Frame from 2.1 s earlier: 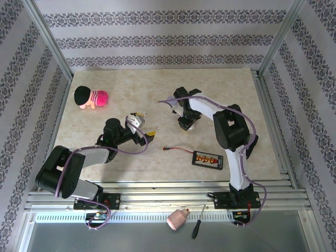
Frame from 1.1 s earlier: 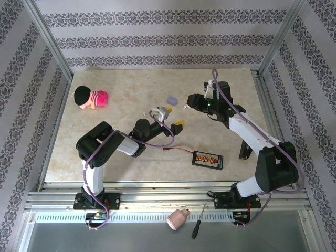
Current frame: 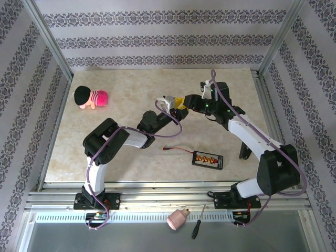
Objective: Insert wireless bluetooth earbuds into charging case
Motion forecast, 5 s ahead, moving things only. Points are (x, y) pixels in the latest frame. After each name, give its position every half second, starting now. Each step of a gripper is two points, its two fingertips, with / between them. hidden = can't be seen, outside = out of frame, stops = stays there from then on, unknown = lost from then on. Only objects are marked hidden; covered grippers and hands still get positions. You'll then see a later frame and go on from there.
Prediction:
white charging case: hidden hidden (180, 102) (178, 103) (177, 103) (178, 103) (179, 103) (179, 104) (178, 106) (169, 115) (168, 116)
robot's left gripper: (184, 100)/(189, 105) (187, 103)/(189, 105) (180, 105)/(182, 107) (178, 104)/(178, 107) (177, 105)/(178, 107) (177, 105)/(178, 107) (178, 105)/(179, 107) (178, 106)/(179, 108) (177, 102)/(177, 114) (167, 107)/(169, 121) (167, 115)/(168, 122)
robot's right gripper: (182, 99)/(187, 100) (181, 99)/(189, 100) (186, 102)/(191, 97) (182, 109)/(184, 103) (182, 109)/(183, 103) (184, 108)/(186, 101) (179, 110)/(180, 106) (180, 109)/(181, 108) (180, 109)/(181, 108) (171, 117)/(172, 116) (170, 119)/(171, 118)

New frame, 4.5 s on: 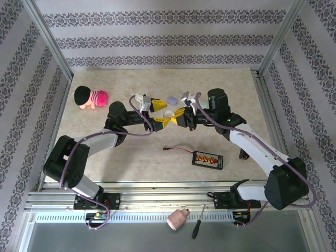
white charging case: (169, 115) (168, 116) (167, 116) (167, 116) (167, 116) (166, 116) (165, 118) (159, 117) (155, 118) (154, 120) (155, 121)
robot's left gripper: (167, 106)/(169, 121) (167, 115)/(168, 122) (168, 116)/(168, 121) (168, 117)/(168, 122) (168, 118)/(168, 122) (168, 119)/(168, 122) (167, 121)/(167, 123) (160, 119)/(161, 122) (155, 119)/(156, 122) (155, 123)/(156, 126) (155, 124)/(156, 127)
robot's right gripper: (171, 117)/(172, 116) (170, 119)/(171, 118) (170, 119)/(170, 118) (170, 119)/(170, 117) (169, 119)/(169, 118) (169, 117)/(172, 110) (170, 111)/(175, 104) (179, 98)/(188, 92) (184, 97)/(193, 98) (183, 98)/(191, 98) (183, 102)/(188, 102)

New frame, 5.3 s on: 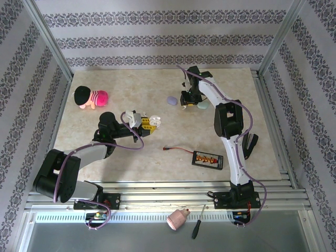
white charging case: (155, 121) (155, 121) (155, 121) (155, 121) (154, 120) (152, 118) (151, 117) stops
robot's left gripper: (155, 124)/(156, 127) (155, 124)/(156, 127) (155, 124)/(156, 127) (155, 124)/(156, 127) (154, 123)/(155, 125) (152, 120)/(153, 122) stops
robot's right gripper: (182, 103)/(187, 103) (182, 105)/(185, 105) (182, 105)/(185, 105) (183, 106)/(185, 106) (177, 103)/(179, 102) (164, 107)/(166, 105) (154, 111)/(156, 109) (151, 113)/(152, 111) (149, 118)/(150, 114) (151, 118)/(156, 107) (150, 117)/(157, 106)

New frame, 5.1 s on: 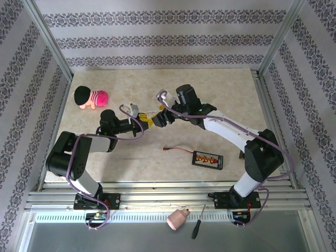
white charging case: (151, 115) (150, 115) (140, 111) (124, 105) (114, 105) (111, 106) (115, 107) (125, 109) (131, 115) (133, 116) (134, 116)
white earbud: hidden (153, 115) (143, 111) (126, 106) hidden hidden (120, 109) (128, 110) (134, 116) (136, 117) (136, 117)
robot's left gripper: (153, 118)/(153, 120) (152, 117)/(153, 119) (145, 113)/(146, 115) (126, 106)/(128, 107) (114, 107)/(116, 108) (113, 107)/(115, 108) (116, 110)/(118, 110) (128, 110)/(130, 112) (134, 118)/(135, 120) stops
robot's right gripper: (150, 117)/(157, 107) (155, 114)/(162, 105) (157, 109)/(165, 102) (146, 114)/(154, 109) (139, 110)/(145, 107) (141, 112)/(144, 110) (147, 116)/(149, 115) (172, 128)/(174, 127) (174, 130)/(180, 127) (175, 130)/(181, 127) (175, 133)/(180, 130)

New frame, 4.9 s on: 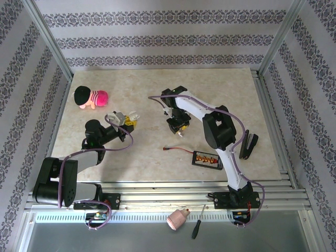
white charging case: (134, 116) (134, 117) (137, 119) (144, 115) (150, 111) (154, 108) (154, 106) (154, 105) stops
white earbud: (136, 117) (136, 118) (140, 120) (146, 116) (153, 111) (156, 108) (156, 107) (156, 106) stops
white earbud: (180, 134) (181, 135) (181, 135) (173, 124) (165, 113) (159, 106) (158, 106) (156, 107) stops
robot's left gripper: (135, 119)/(136, 121) (135, 119)/(137, 121) (138, 122)/(140, 124) (149, 121)/(150, 123) (154, 113)/(155, 115) (156, 108)/(158, 110) stops
robot's right gripper: (175, 132)/(180, 129) (176, 134)/(180, 131) (178, 133)/(180, 132) (177, 121)/(179, 121) (168, 108)/(170, 108) (156, 103)/(158, 102) (156, 104)/(158, 103) stops

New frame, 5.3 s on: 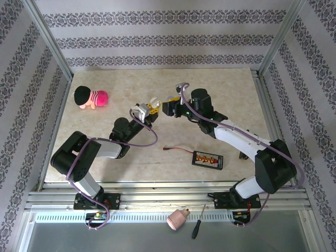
white charging case: (155, 103) (157, 104) (158, 103) (158, 104) (159, 105) (159, 106) (159, 106) (159, 107) (159, 106) (160, 108) (161, 110)
white earbud: (158, 103) (160, 104) (160, 103) (160, 104) (161, 106) (162, 107) (161, 107) (161, 107) hidden hidden (164, 110)
white earbud: (154, 106) (156, 107) (156, 105) (157, 106) (158, 108) (158, 109) (158, 109) (158, 109) hidden hidden (161, 113)
robot's left gripper: (157, 106)/(159, 108) (158, 107)/(160, 109) (159, 105)/(161, 107) (159, 106)/(161, 109) (160, 109)/(162, 111) (160, 109)/(162, 111) (160, 109)/(162, 111) (160, 109)/(162, 111) (161, 109)/(163, 112) (161, 109)/(163, 111) (162, 112)/(164, 115)
robot's right gripper: (160, 103)/(167, 100) (162, 105)/(168, 102) (159, 107)/(166, 104) (163, 108)/(169, 106) (164, 106)/(171, 104) (163, 108)/(170, 105) (158, 114)/(164, 111) (167, 109)/(173, 107) (160, 111)/(166, 109) (163, 110)/(170, 107) (158, 99)/(168, 97)

